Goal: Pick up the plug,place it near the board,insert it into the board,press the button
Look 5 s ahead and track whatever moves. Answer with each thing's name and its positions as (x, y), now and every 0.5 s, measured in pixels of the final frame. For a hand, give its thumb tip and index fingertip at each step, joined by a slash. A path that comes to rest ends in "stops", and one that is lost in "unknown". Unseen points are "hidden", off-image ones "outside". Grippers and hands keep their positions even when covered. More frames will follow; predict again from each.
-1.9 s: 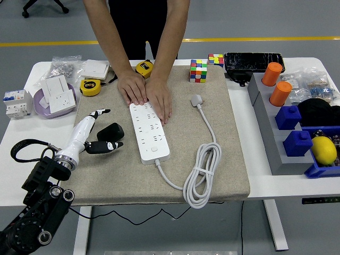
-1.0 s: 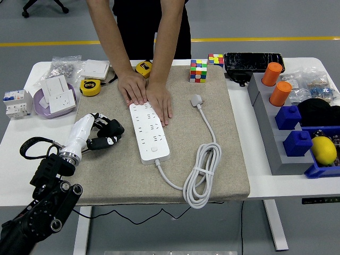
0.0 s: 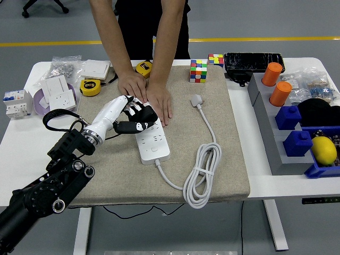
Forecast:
black power adapter plug: (144, 116) (139, 117) (134, 119) (133, 120) (133, 123) (131, 126) (129, 128) (131, 127) (130, 128) stops
white and black robot hand: (153, 124)/(143, 108) (146, 126)/(139, 109) (142, 127)/(135, 111) (141, 129)/(135, 112) (140, 132)/(134, 113) (138, 134)/(132, 116) (136, 136)/(131, 117) (138, 135)/(133, 116) (137, 137)/(132, 117) (135, 137)/(131, 118) (135, 139)/(130, 119)

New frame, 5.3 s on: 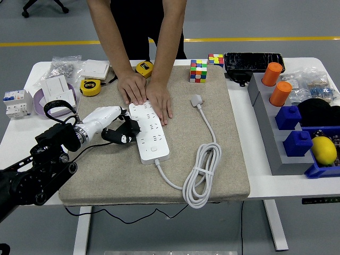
white and black robot hand: (134, 140)/(130, 120) (140, 138)/(135, 110) (115, 76)/(110, 70) (72, 108)/(77, 108) (114, 129)/(116, 123) (130, 132)/(127, 125) (141, 131)/(134, 121) (150, 135)/(143, 121) (158, 139)/(151, 124) (164, 142)/(157, 126) (166, 141)/(158, 125)

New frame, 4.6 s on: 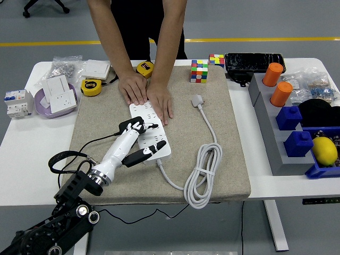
white and black robot hand: (165, 142)/(158, 126) (166, 141)/(158, 125) (179, 137)/(172, 110) (161, 156)/(160, 135) (150, 163)/(155, 147) (148, 164)/(156, 147) (147, 166)/(156, 149) (159, 125)/(159, 103) (154, 111)/(142, 84) (155, 149)/(154, 115) (154, 173)/(163, 142)

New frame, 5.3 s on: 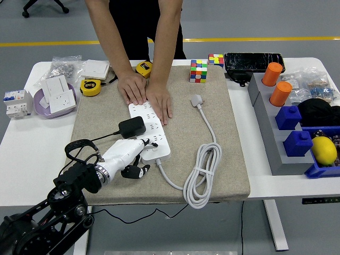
black power adapter plug: (132, 127) (132, 127) (132, 127) (131, 127) (131, 127) (131, 127) (129, 127) (126, 127) (126, 126) (114, 111) (103, 123)
white and black robot hand: (149, 166)/(157, 146) (147, 163)/(157, 148) (144, 156)/(154, 141) (144, 113)/(150, 95) (147, 100)/(146, 78) (151, 123)/(143, 97) (142, 132)/(137, 111) (138, 133)/(134, 113) (137, 133)/(134, 113) (125, 115)/(121, 95) (120, 119)/(112, 99)

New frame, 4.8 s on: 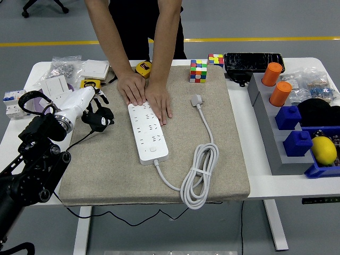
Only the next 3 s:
black power adapter plug: (101, 120) (106, 129) stops
white and black robot hand: (113, 122)/(108, 103) (130, 114)/(118, 92) (100, 81)/(97, 73) (30, 98)/(52, 99) (37, 95)/(61, 96) (49, 95)/(67, 96) (60, 95)/(73, 95)
human hand on the left: (145, 88)/(144, 101) (145, 88)/(144, 101) (145, 88)/(144, 101) (113, 8)/(113, 13) outside outside outside
human hand on the right: (147, 99)/(161, 121) (147, 99)/(161, 121) (147, 99)/(160, 121) (134, 95)/(166, 119) (214, 7)/(217, 12) outside outside

